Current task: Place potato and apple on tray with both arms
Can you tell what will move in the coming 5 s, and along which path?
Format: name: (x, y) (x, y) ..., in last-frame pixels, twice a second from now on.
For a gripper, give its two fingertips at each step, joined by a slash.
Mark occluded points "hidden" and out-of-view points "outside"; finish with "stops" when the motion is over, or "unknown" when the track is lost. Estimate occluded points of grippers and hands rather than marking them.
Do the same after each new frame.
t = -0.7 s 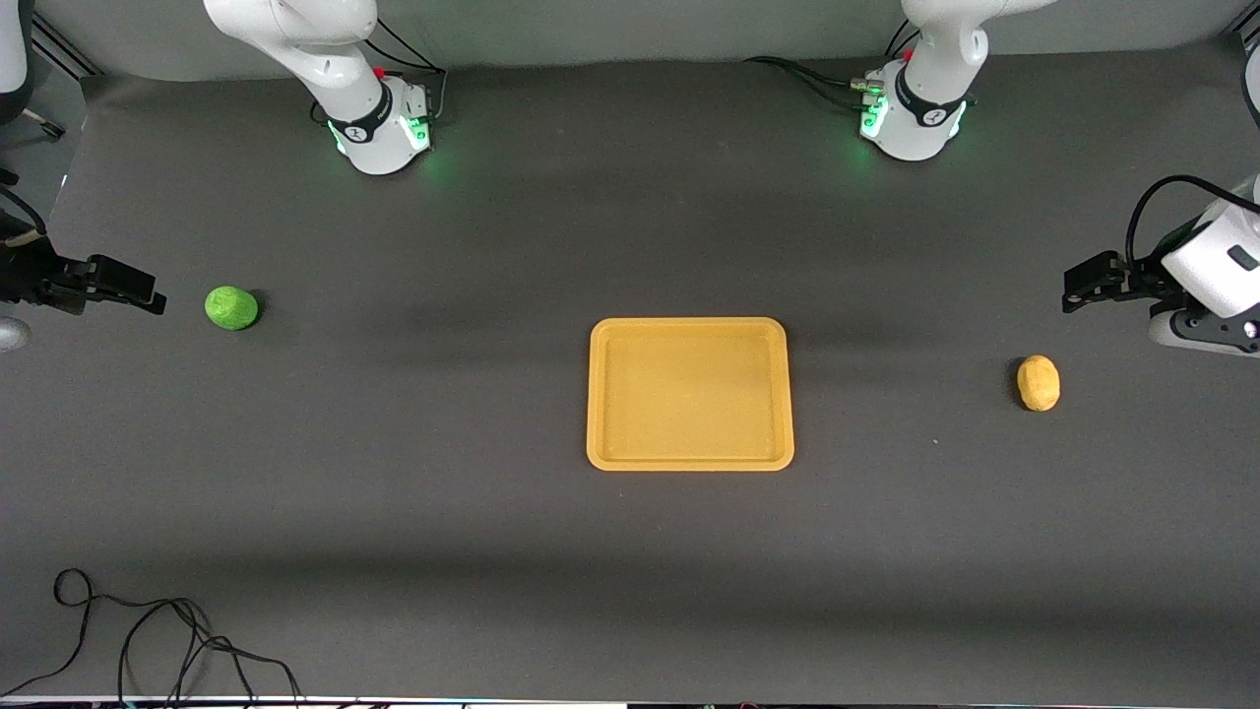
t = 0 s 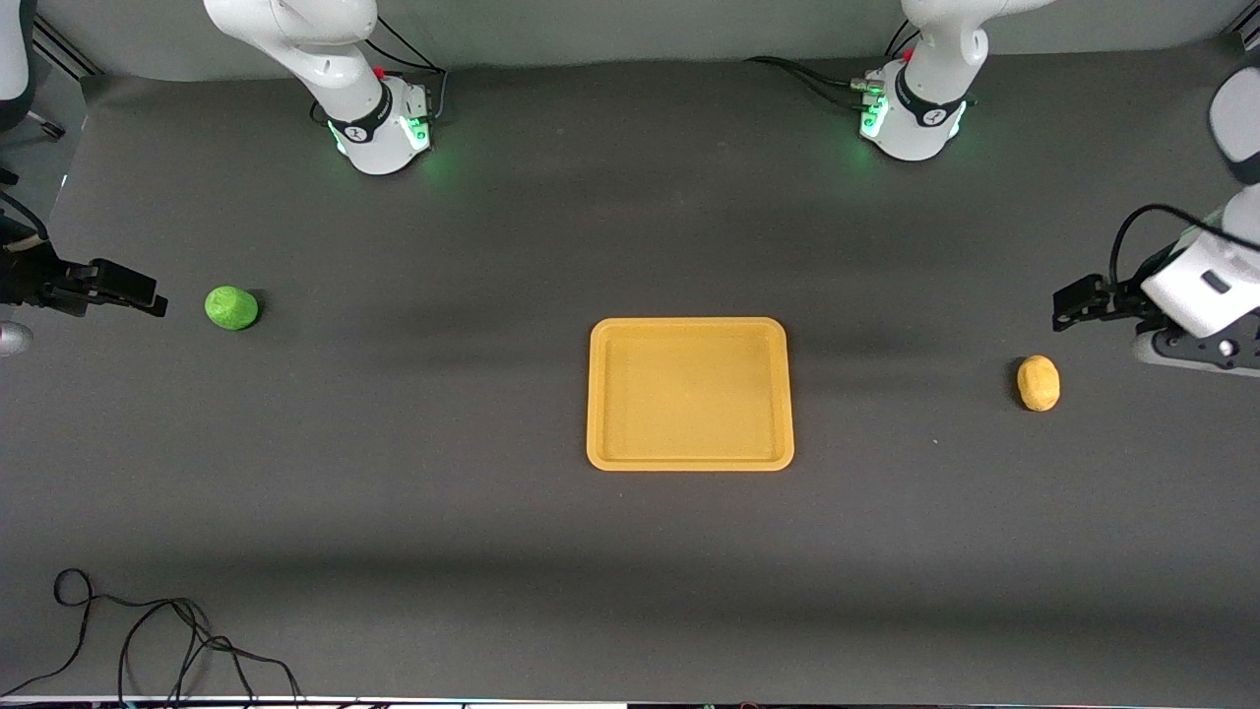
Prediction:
green apple: (230, 307) (230, 307) (230, 307) (230, 307) (230, 307) (230, 307) (230, 307) (230, 307) (206, 327) (150, 348) (230, 369)
yellow potato: (1037, 382) (1037, 382) (1037, 382) (1038, 380) (1034, 374) (911, 388) (777, 404) (762, 409) stops
robot's left gripper: (1059, 324)/(1136, 333) (1045, 351)/(1107, 361) (1024, 382)/(1078, 390) (1009, 390)/(1048, 395) (1015, 383)/(1046, 386) (858, 397)/(892, 396) (766, 407)/(798, 402) (754, 405)/(788, 399) (763, 406)/(813, 398) (932, 385)/(1000, 379) (1056, 343)/(1135, 350)
robot's right gripper: (89, 309)/(163, 309) (93, 314)/(166, 315) (25, 296)/(92, 298) (58, 226)/(119, 226) (104, 252)/(160, 251) (159, 283)/(209, 283) (189, 301)/(236, 300) (205, 303)/(250, 302) (199, 316)/(231, 315) (95, 349)/(137, 341) (167, 368)/(218, 361)

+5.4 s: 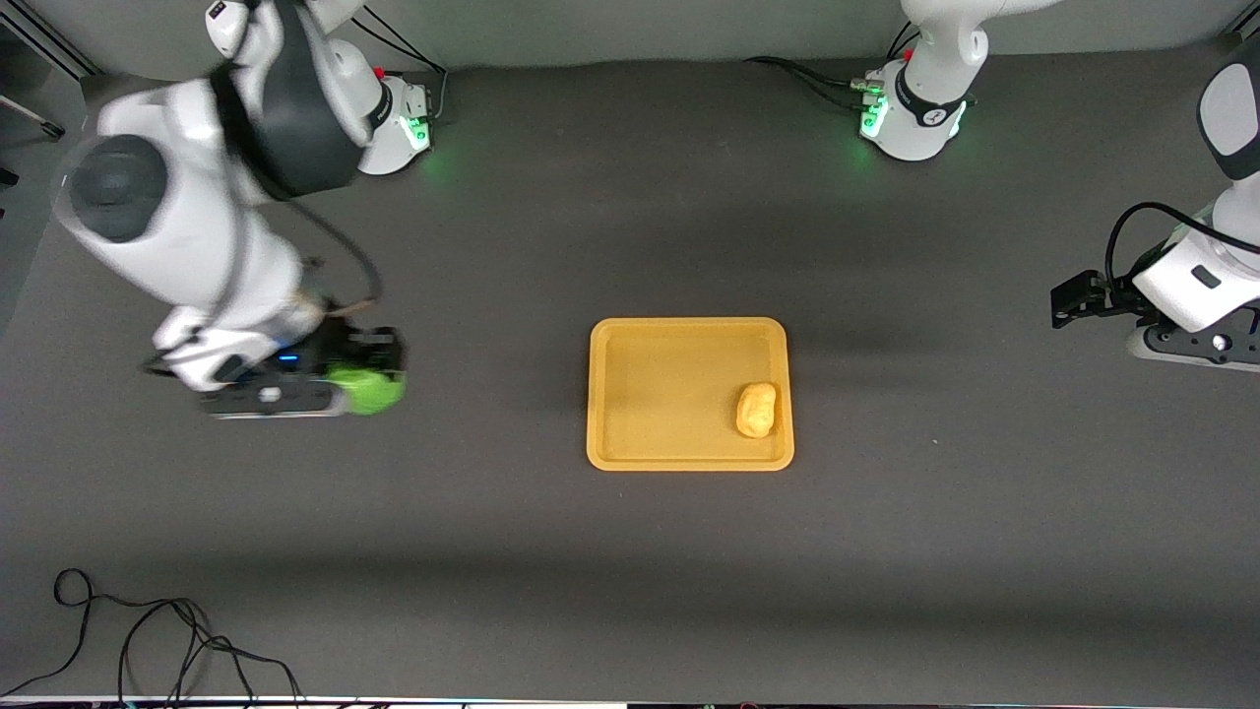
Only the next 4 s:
green apple: (364, 384) (638, 337) (681, 368) (682, 399) stops
robot's left gripper: (1059, 321)/(1137, 330) (1070, 326)/(1149, 331) (1081, 341)/(1161, 343) (1097, 339)/(1181, 341) (1113, 325)/(1201, 330) (1113, 326)/(1200, 330) (1114, 325)/(1201, 330) (1102, 330)/(1188, 336) (1103, 345)/(1189, 351)
robot's right gripper: (337, 376)/(388, 375) (609, 330)/(654, 336) (661, 362)/(700, 369) (662, 394)/(698, 400) (656, 396)/(708, 406) (618, 339)/(681, 354) (444, 313)/(518, 326) (242, 308)/(316, 312) (138, 298)/(209, 303)

